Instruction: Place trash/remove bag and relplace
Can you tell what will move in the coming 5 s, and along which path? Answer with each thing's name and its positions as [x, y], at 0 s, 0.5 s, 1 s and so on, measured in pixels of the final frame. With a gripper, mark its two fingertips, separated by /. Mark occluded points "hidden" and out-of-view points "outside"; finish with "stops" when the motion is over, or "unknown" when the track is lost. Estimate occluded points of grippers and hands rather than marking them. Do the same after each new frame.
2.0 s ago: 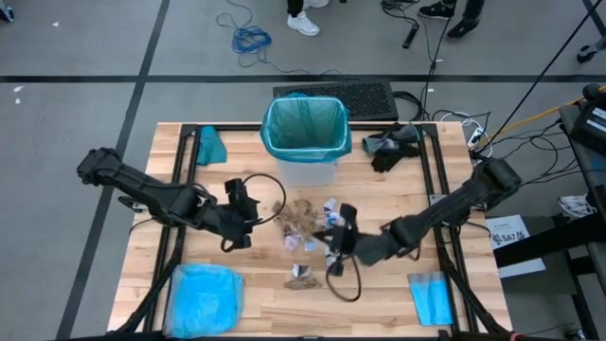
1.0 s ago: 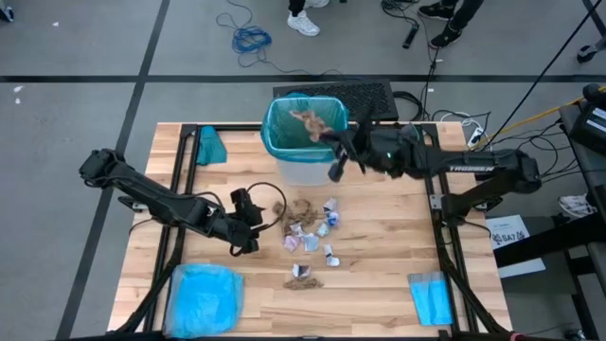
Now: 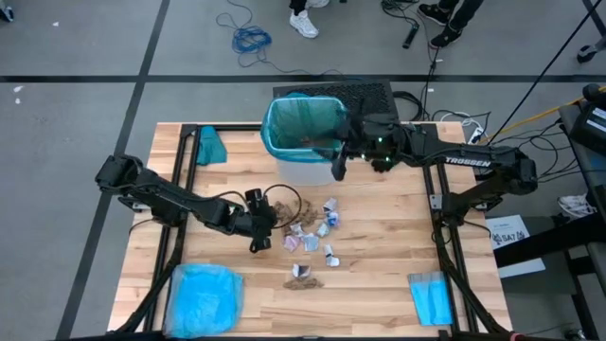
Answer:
brown twine clump: [285, 212] [292, 211] [296, 208] [298, 211] [298, 182] [296, 144] [298, 133] [305, 140] stops
blue and white paper ball: [331, 219] [331, 219] [331, 219] [331, 219] [331, 219] [331, 219] [330, 218] [327, 214] [322, 214] [317, 181] [315, 139]
crumpled white paper scrap: [297, 229] [303, 234] [307, 238] stops
robot's left gripper: [275, 209]/[277, 222] [284, 215]/[284, 228] [283, 212]/[284, 217] [290, 225]/[291, 225] [291, 205]/[291, 205] [291, 144]/[291, 144] [289, 134]/[290, 146] [283, 155]/[283, 172] [261, 182]/[262, 195] [265, 205]/[267, 217] [275, 217]/[276, 228]
robot's right gripper: [313, 150]/[317, 138] [315, 188]/[318, 175] [318, 200]/[321, 187] [330, 216]/[334, 203] [334, 237]/[338, 226] [331, 240]/[334, 229] [332, 233]/[337, 224] [330, 216]/[335, 209] [324, 219]/[324, 219] [324, 187]/[324, 187] [325, 127]/[325, 127]

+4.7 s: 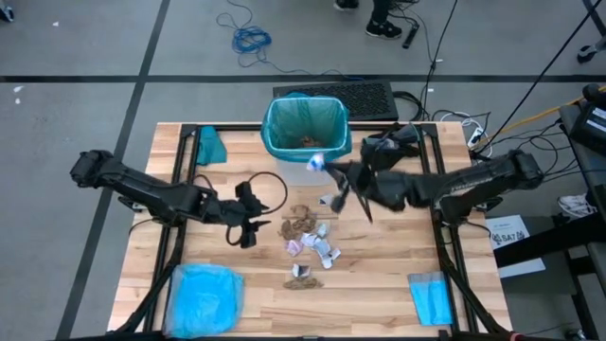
brown twine clump: [289, 230] [289, 230] [290, 229] [291, 228] [298, 228] [297, 200] [295, 146] [292, 128] [302, 143] stops
blue and white paper ball: [316, 162] [315, 128] hidden hidden hidden hidden hidden hidden hidden hidden hidden
robot's left gripper: [270, 210]/[271, 222] [275, 220]/[276, 232] [286, 229]/[287, 240] [286, 229]/[286, 230] [293, 238]/[293, 238] [293, 204]/[293, 204] [290, 147]/[290, 147] [286, 128]/[286, 130] [284, 122]/[288, 135] [289, 166]/[291, 181] [281, 189]/[282, 203]
robot's right gripper: [323, 163]/[323, 163] [321, 130]/[324, 126] [315, 155]/[321, 140] [315, 179]/[320, 164] [331, 211]/[336, 197] [336, 233]/[340, 221] [333, 235]/[338, 223] [326, 234]/[332, 222] [326, 237]/[331, 225] [325, 240]/[330, 228] [319, 232]/[325, 223]

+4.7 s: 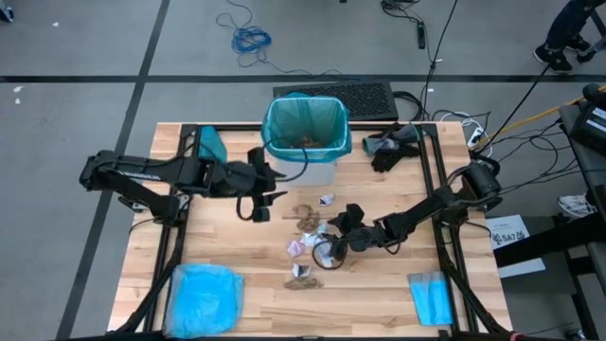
pale teal paper scrap: [323, 229] [317, 223] [313, 186] [308, 149] hidden hidden hidden hidden hidden hidden hidden
pink paper ball: [295, 249] [295, 249] [295, 249] [295, 249] [295, 249] [295, 249] [297, 249] [298, 247] [299, 244] [302, 204] [299, 147]
robot's left gripper: [285, 178]/[287, 192] [276, 193]/[279, 207] [263, 201]/[267, 213] [267, 208]/[270, 220] [272, 217]/[274, 229] [284, 234]/[283, 247] [291, 242]/[290, 254] [296, 244]/[295, 255] [296, 246]/[296, 247] [302, 222]/[302, 222] [297, 142]/[297, 142]
robot's right gripper: [321, 233]/[327, 223] [320, 227]/[321, 224] [312, 222]/[312, 222] [311, 167]/[311, 167] [316, 131]/[318, 129] [308, 156]/[314, 143] [315, 204]/[319, 193] [317, 221]/[320, 211] [327, 233]/[331, 222] [335, 248]/[340, 238] [331, 255]/[336, 246]

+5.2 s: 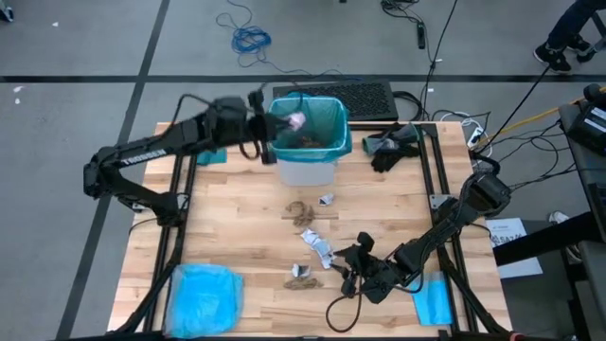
folded white paper scrap: [329, 259] [329, 259] [328, 252] [325, 223] [320, 179] [314, 135] [301, 139] [295, 145] stops
crumpled white paper scrap: [309, 237] [309, 237] [309, 236] [309, 236] [309, 236] [309, 236] [309, 236] [309, 236] [313, 236] [319, 235] [317, 198]
robot's left gripper: [291, 123]/[291, 123] [291, 129]/[292, 143] [287, 177]/[285, 190] [277, 210]/[276, 221] [286, 226]/[284, 236] [295, 233]/[293, 244] [301, 235]/[299, 245] [310, 234]/[308, 243] [312, 231]/[310, 240] [315, 238]/[315, 238] [315, 220]/[315, 220]
robot's right gripper: [330, 264]/[333, 255] [326, 260]/[332, 248] [331, 249]/[331, 248] [327, 237]/[327, 237] [330, 170]/[330, 170] [316, 122]/[316, 122] [310, 141]/[314, 129] [318, 189]/[322, 175] [329, 223]/[332, 209] [346, 238]/[350, 224] [353, 243]/[357, 230]

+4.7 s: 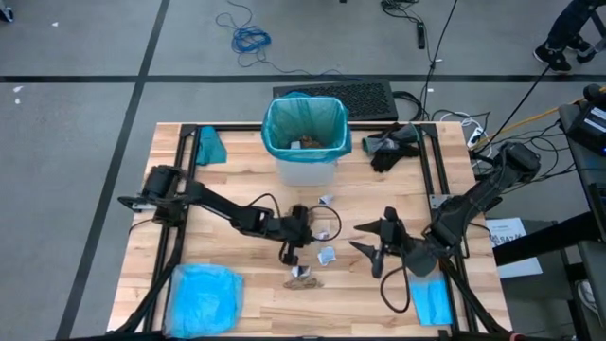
crumpled white paper scrap: [322, 235] [314, 173] [309, 136] hidden hidden hidden hidden hidden hidden hidden hidden
light blue paper scrap: [327, 256] [327, 256] [327, 256] [327, 256] [321, 243] [315, 231] [310, 206] [312, 147] hidden hidden hidden
black and white paper scrap: [301, 271] [301, 271] [301, 271] [301, 271] [301, 271] [301, 271] [301, 271] [301, 271] [301, 271] [303, 267] [306, 259]
robot's left gripper: [315, 239]/[315, 239] [309, 182]/[309, 182] [294, 129]/[294, 129] [289, 132]/[290, 148] [280, 172]/[280, 187] [270, 206]/[270, 216] [279, 232]/[279, 242] [290, 252]/[288, 262] [294, 252]/[292, 262] [295, 260]/[292, 270] [302, 265]/[300, 272]
robot's right gripper: [350, 241]/[355, 228] [349, 250]/[353, 237] [336, 262]/[339, 250] [329, 259]/[333, 244] [325, 255]/[329, 244] [319, 249]/[319, 249] [317, 200]/[317, 199] [318, 129]/[318, 129] [311, 143]/[314, 132] [317, 177]/[319, 163] [322, 196]/[323, 184]

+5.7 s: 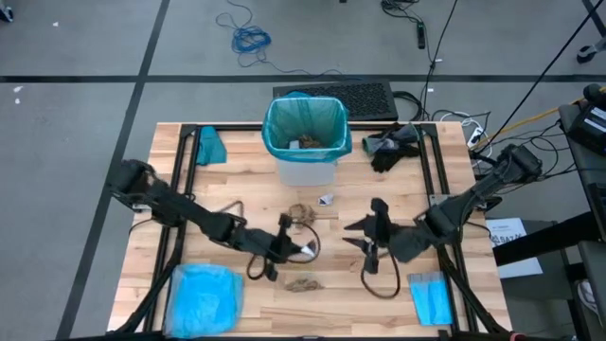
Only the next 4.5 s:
flat brown twine clump: [303, 285] [303, 285] [303, 285] [302, 285] [300, 284] [301, 265] [309, 205] [309, 139] [300, 116] [299, 118]
black and white paper scrap: [310, 249] [308, 205] [307, 160] [307, 142] stops
robot's left gripper: [306, 249]/[306, 249] [298, 167]/[298, 167] [291, 122]/[291, 123] [285, 141]/[285, 152] [274, 178]/[273, 187] [256, 188]/[255, 197] [256, 209]/[255, 218] [276, 226]/[275, 234] [283, 230]/[282, 238] [298, 225]/[297, 233]
robot's right gripper: [343, 238]/[345, 229] [338, 255]/[340, 247] [328, 277]/[328, 267] [317, 289]/[316, 274] [305, 286]/[306, 276] [302, 268]/[302, 268] [321, 204]/[321, 204] [319, 132]/[319, 132] [308, 112]/[309, 110] [304, 129]/[309, 117]

